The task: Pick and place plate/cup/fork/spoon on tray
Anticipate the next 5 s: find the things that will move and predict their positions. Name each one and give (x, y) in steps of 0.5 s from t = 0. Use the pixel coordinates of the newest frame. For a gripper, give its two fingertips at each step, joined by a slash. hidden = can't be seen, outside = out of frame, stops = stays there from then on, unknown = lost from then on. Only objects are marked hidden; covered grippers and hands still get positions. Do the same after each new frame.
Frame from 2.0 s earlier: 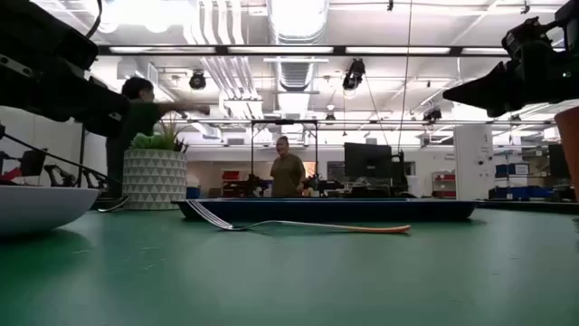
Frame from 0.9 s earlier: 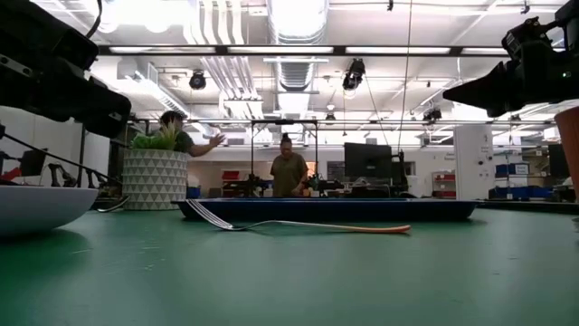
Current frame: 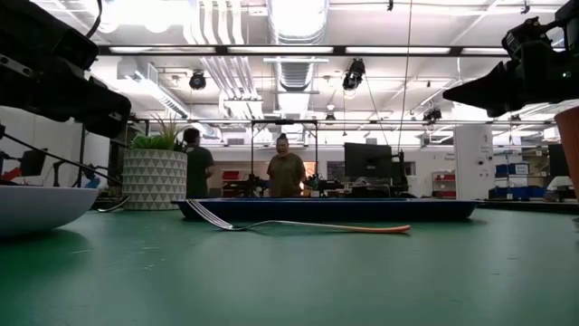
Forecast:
orange cup: (575, 154) (575, 154) (575, 154) (575, 154) (575, 154) (575, 154) (575, 154) (575, 154) (575, 154) (575, 154) (561, 146)
robot's left gripper: (123, 114)/(123, 114) (135, 77)/(135, 77) outside outside (156, 19)/(156, 19) (149, 12)/(149, 12) outside outside outside stops
robot's right gripper: (445, 120)/(445, 120) (445, 120)/(445, 120) (444, 118)/(444, 118) (455, 53)/(455, 53) (436, 59)/(436, 59) (502, 92)/(502, 92) (520, 96)/(520, 96) (518, 102)/(512, 109) outside/(561, 122) (573, 139)/(548, 148) (577, 170)/(564, 172)

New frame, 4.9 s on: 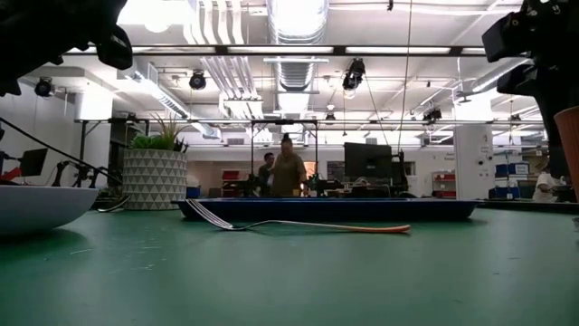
orange cup: (575, 154) (505, 113) (434, 72) (396, 134) (370, 177) (364, 181) stops
robot's left gripper: outside outside (170, 46)/(170, 46) (173, 54)/(173, 54) (173, 54)/(173, 54) (173, 54)/(173, 54) (173, 55)/(173, 55) (175, 59)/(175, 59) (183, 67)/(183, 67) (203, 46)/(203, 46) (242, 36)/(242, 36)
robot's right gripper: (577, 168)/(558, 171) (559, 141)/(559, 141) (425, 81)/(425, 81) (370, 136)/(370, 136) (368, 174)/(368, 174) (362, 178)/(362, 178) (360, 172)/(365, 175) (362, 120)/(366, 125) (355, 57)/(354, 64) (379, 35)/(376, 39) (430, 25)/(428, 26)

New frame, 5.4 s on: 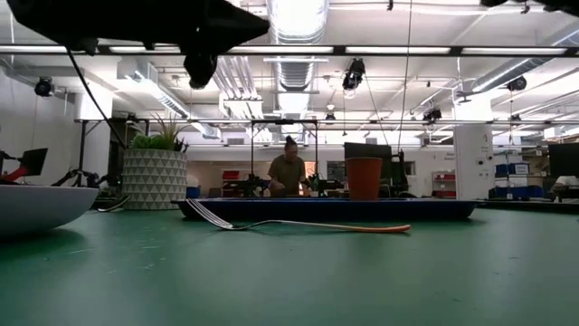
light grey plate: (18, 209) (18, 209) (18, 209) (18, 209) (18, 209) (18, 209) (18, 209) (18, 209) (18, 209) (20, 198) (36, 142)
robot's left gripper: (266, 27)/(266, 27) outside outside (288, 47)/(288, 47) (133, 64)/(133, 64) outside outside outside outside outside (17, 55)/(17, 55)

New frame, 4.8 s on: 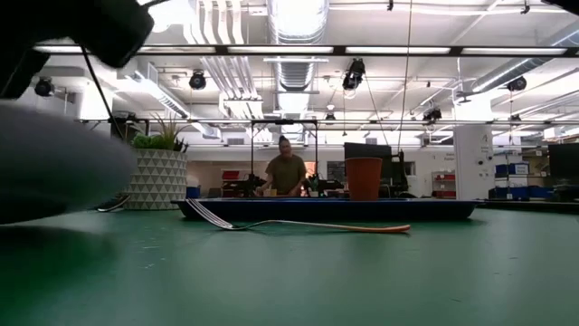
light grey plate: (27, 165) (50, 109) (110, 86) (224, 22) (270, 71) (273, 159) (266, 175) (265, 177) (263, 179) (261, 183) (265, 197)
robot's left gripper: outside (84, 1)/(84, 1) outside outside (279, 10)/(279, 10) (285, 143)/(285, 143) (280, 167)/(280, 167) (278, 169)/(278, 169) (273, 178)/(273, 178) (274, 178)/(275, 179) (286, 164)/(291, 166)

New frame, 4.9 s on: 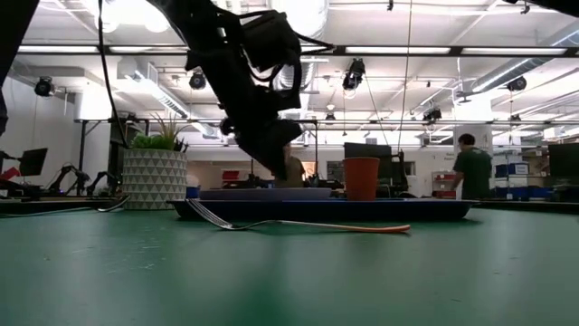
robot's left gripper: (277, 170)/(281, 173) (285, 169)/(285, 169) (263, 193)/(264, 193) (255, 195)/(255, 195) (264, 164)/(265, 164) (275, 115)/(275, 115) (150, 155)/(151, 155) (103, 178)/(104, 179) (86, 188)/(87, 188) (72, 193)/(73, 193) (73, 191)/(74, 192)
robot's right gripper: outside outside outside outside outside outside/(453, 0) stops

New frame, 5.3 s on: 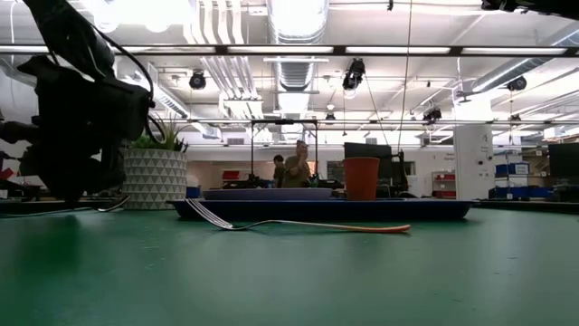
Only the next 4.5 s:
metal spoon: (67, 209) (67, 209) (67, 209) (140, 140) (215, 64) (249, 28) (252, 39) (237, 61) (223, 67) (220, 67)
robot's left gripper: (64, 195)/(74, 200) (76, 202)/(88, 208) (83, 207)/(84, 207) (119, 170)/(119, 170) (256, 2)/(256, 2) (269, 14)/(269, 14) (269, 24)/(269, 24) (237, 61)/(237, 61) (225, 66)/(225, 66) (227, 62)/(227, 62)
robot's right gripper: (453, 2)/(452, 3) (453, 2)/(452, 2) (453, 2)/(452, 3) (453, 3)/(451, 4) (453, 2)/(452, 2) (442, 26)/(439, 29) (415, 34)/(412, 38) (345, 27)/(345, 30) (296, 25)/(300, 30) (260, 18)/(273, 33)

